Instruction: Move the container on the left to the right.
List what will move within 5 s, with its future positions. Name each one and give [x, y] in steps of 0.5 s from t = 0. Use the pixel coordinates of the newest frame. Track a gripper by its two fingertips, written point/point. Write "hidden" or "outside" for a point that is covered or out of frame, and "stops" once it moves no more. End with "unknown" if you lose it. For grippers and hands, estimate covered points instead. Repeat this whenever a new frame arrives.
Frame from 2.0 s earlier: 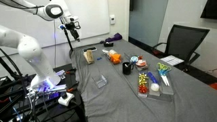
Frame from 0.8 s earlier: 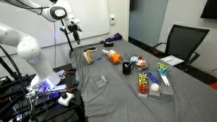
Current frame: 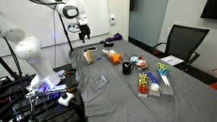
gripper: [85, 43]/[89, 39] [87, 40]/[93, 36] [91, 39]/[97, 35] [92, 39]/[99, 35] [94, 42]/[101, 39] [97, 48]/[105, 46] [100, 52]/[108, 50] [102, 55]/[110, 54] [103, 57]/[111, 56] stops

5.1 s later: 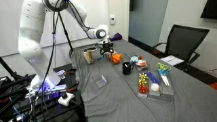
gripper: [104, 58]/[111, 56] [104, 58]/[111, 56] [104, 58]/[111, 57] [104, 58]/[111, 57] [105, 59]/[113, 59] [108, 61]/[112, 60] [110, 60]/[111, 60] [111, 60]/[111, 60] [111, 60]/[111, 60] [111, 62]/[112, 62] [109, 62]/[110, 62]

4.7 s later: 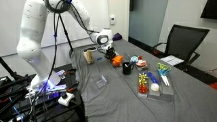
clear container with orange cloth and spools: [115, 58] [113, 59] [112, 60] [111, 61] [110, 63] [110, 63] [110, 63] [110, 61] [111, 58] [111, 56] [112, 57]
gripper: [111, 62]/[111, 62] [109, 62]/[109, 62] [108, 65]/[108, 65] [107, 66]/[108, 66] [105, 68]/[106, 68] [106, 68]/[106, 68] [105, 68]/[106, 68] [106, 67]/[106, 67] [106, 64]/[107, 64] [106, 62]/[106, 62] [107, 64]/[107, 64]

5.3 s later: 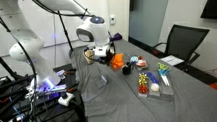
clear container with orange cloth and spools: [113, 58] [114, 58] [114, 60] [117, 66] [119, 74] [121, 80] [121, 85] [121, 89] [121, 93] [121, 95] [122, 96]
gripper: [108, 66]/[108, 65] [108, 66]/[109, 66] [108, 68]/[109, 67] [110, 74]/[111, 74] [111, 81]/[111, 81] [111, 87]/[112, 87] [111, 93]/[111, 93] [110, 99]/[111, 98] [110, 101]/[111, 101] [111, 102]/[114, 101] [110, 102]/[118, 101]

